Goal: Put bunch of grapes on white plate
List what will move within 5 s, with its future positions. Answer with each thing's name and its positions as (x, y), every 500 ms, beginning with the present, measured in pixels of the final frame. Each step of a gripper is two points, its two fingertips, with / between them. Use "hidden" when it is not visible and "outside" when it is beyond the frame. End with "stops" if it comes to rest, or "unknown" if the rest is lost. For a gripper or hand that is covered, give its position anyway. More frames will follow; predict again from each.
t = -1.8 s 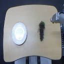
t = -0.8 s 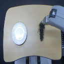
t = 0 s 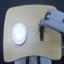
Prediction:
bunch of dark grapes: (42, 31) (42, 31) (42, 31) (42, 31) (42, 31) (43, 31) (43, 30) (42, 31) (41, 30) (40, 26) (36, 25)
robot gripper: (41, 26)/(48, 27) (38, 26)/(46, 27) (38, 28)/(45, 29) (39, 29)/(45, 29) (40, 29)/(45, 30) (41, 29)/(44, 29) (42, 28)/(44, 29) (41, 28)/(43, 28) (40, 27)/(42, 28) (39, 25)/(40, 25) (35, 23)/(37, 23)

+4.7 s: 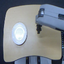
bunch of dark grapes: (39, 25) (32, 26) (24, 30) (21, 32) (18, 35) (19, 35) (19, 35) (21, 34) stops
robot gripper: (38, 23)/(40, 24) (31, 25)/(32, 25) (23, 28)/(24, 28) (20, 30)/(21, 30) (17, 33)/(18, 33) (18, 32)/(19, 32) (17, 32)/(21, 32) (16, 32)/(22, 32) (15, 31)/(23, 31) (17, 26)/(25, 26) (19, 21)/(28, 22)

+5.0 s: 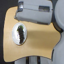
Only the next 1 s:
robot gripper: (19, 21)/(28, 22) (30, 17)/(40, 18) (41, 17)/(50, 18)

